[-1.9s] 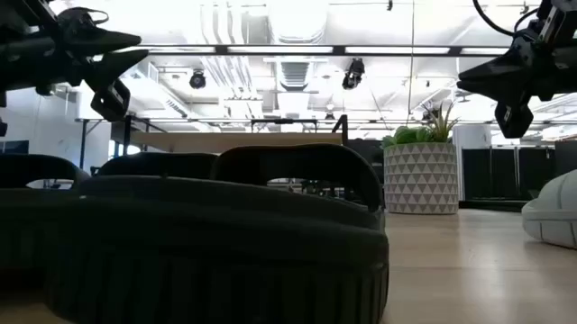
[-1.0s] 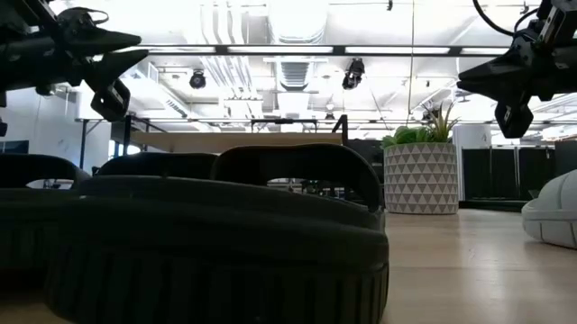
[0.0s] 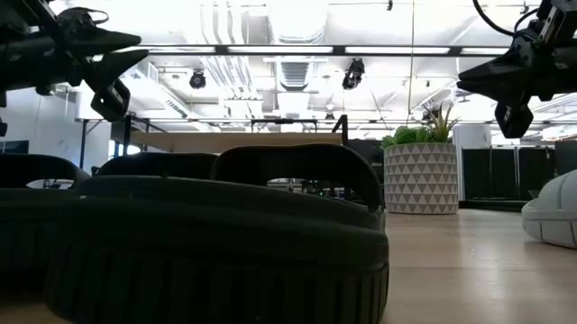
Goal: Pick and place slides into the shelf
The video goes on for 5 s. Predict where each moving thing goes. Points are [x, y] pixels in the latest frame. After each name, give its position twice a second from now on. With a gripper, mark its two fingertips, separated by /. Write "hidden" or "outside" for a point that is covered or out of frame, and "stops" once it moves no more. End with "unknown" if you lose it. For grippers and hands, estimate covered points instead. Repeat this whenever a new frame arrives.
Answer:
robot's left gripper: [145, 64]/[140, 55] [145, 64]/[140, 55] [145, 63]/[140, 55] [141, 15]/[137, 6] outside outside [166, 11]/[164, 5] [139, 15]/[132, 6] [102, 32]/[93, 23] outside outside
robot's right gripper: [458, 81]/[457, 85] [458, 78]/[457, 82] [463, 15]/[461, 20] [421, 13]/[420, 18] outside outside outside outside outside/[343, 13] [324, 37]/[334, 54] [321, 46]/[332, 59]

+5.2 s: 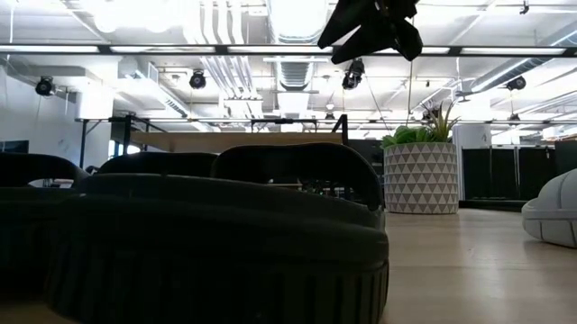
dark grey slide: hidden hidden hidden hidden hidden hidden hidden [49, 100] [76, 134] [99, 174] [110, 187]
robot's left gripper: outside outside outside outside outside outside outside [68, 103]/[68, 103] [122, 139]/[122, 139] [138, 165]/[138, 165] [151, 178]/[151, 178]
robot's right gripper: [320, 48]/[331, 61] [319, 56]/[330, 67] [322, 65]/[334, 76] [327, 77]/[339, 88] [329, 82]/[342, 93] [328, 85]/[341, 96] [318, 70]/[331, 80] [315, 59]/[326, 67] stops

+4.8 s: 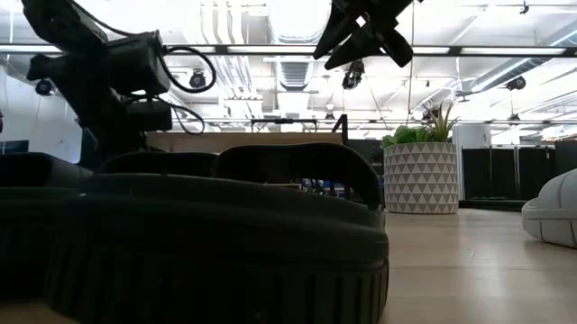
robot's left gripper: [150, 177]/[150, 177] [146, 181]/[148, 187] [157, 175]/[161, 185] [141, 165]/[139, 168] [145, 140]/[144, 140] [140, 129]/[137, 121] [112, 118]/[98, 97] [90, 97]/[89, 96] [70, 142]/[70, 142] [96, 181]/[96, 181] [137, 198]/[137, 198]
robot's right gripper: [315, 60]/[324, 68] [315, 60]/[324, 68] [315, 62]/[324, 69] [316, 63]/[325, 70] [318, 67]/[327, 74] [319, 68]/[328, 75] [321, 70]/[330, 77] [321, 70]/[330, 77] [321, 71]/[330, 78] [324, 74]/[333, 81] [327, 77]/[336, 83]

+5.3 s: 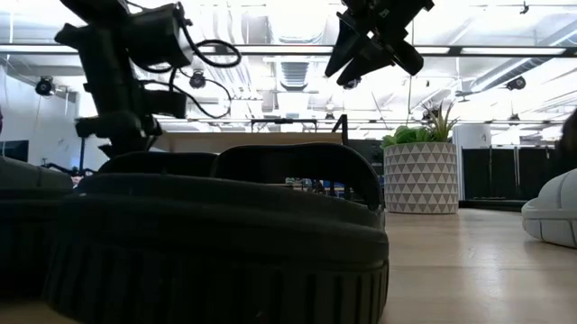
robot's left gripper: [144, 187]/[144, 187] [107, 183]/[107, 183] [129, 190]/[129, 190] [126, 213]/[126, 213] [111, 202]/[111, 202] [139, 200]/[139, 200] [128, 201]/[128, 201] [143, 202]/[143, 202] [165, 197]/[165, 197] [193, 103]/[193, 103] [145, 84]/[145, 84]
robot's right gripper: [327, 77]/[336, 83] [331, 81]/[339, 87] [334, 85]/[343, 91] [338, 88]/[346, 93] [339, 90]/[347, 95] [341, 91]/[349, 97] [347, 96]/[356, 101] [347, 95]/[356, 101] [345, 94]/[355, 99] [346, 95]/[355, 100] [349, 96]/[358, 103]

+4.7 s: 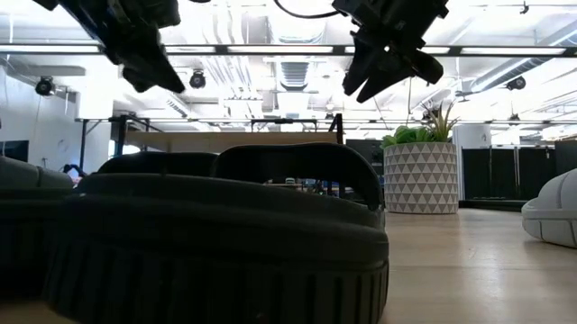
grey slide with padded strap: [31, 212] [31, 212] [31, 212] [31, 212] [35, 208] [39, 205] [40, 205] [68, 201] [113, 194] [149, 189] hidden
black slide: [162, 196] [162, 196] [162, 196] [162, 196] [171, 196] [177, 196] [177, 196] [183, 196] [192, 196] [200, 196] [200, 196]
robot's left gripper: [178, 88]/[178, 88] [101, 70]/[101, 70] outside outside outside outside [31, 153]/outside [93, 149]/[69, 166] [138, 138]/[138, 139] [192, 161]/[191, 162] [200, 177]/[199, 179]
robot's right gripper: [347, 96]/[357, 101] [347, 90]/[355, 97] [352, 74]/[352, 74] [341, 52]/[341, 52] [350, 46]/[350, 46] [353, 50]/[355, 52] [363, 63]/[377, 76] [364, 68]/[380, 81] stops

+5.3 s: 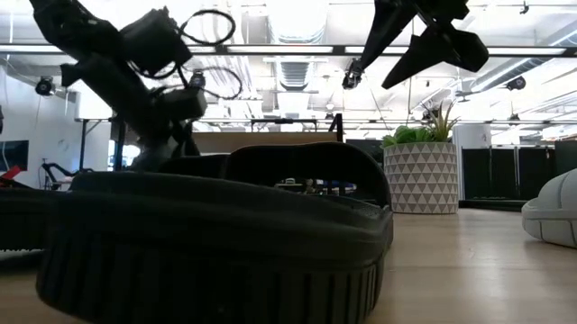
black slide: [200, 196] [200, 196] [200, 196] [200, 196] [207, 196] [215, 196] stops
robot's left gripper: [202, 163]/[199, 173] [173, 167]/[166, 175] [161, 159]/[154, 157] [162, 197]/[162, 197] [204, 216]/[204, 216] [210, 196]/[210, 196] [183, 84]/[183, 84] [141, 35]/[141, 35] [195, 17]/[195, 17] [212, 36]/[212, 36] [182, 97]/[182, 97]
robot's right gripper: [362, 70]/[382, 87] [358, 72]/[381, 90] [354, 77]/[377, 93] [354, 77]/[377, 93] [354, 76]/[377, 93] [354, 76]/[377, 93] [354, 75]/[373, 90] [335, 53]/[336, 55] [296, 45]/[297, 45] [282, 76]/[282, 76] [298, 108]/[299, 108]

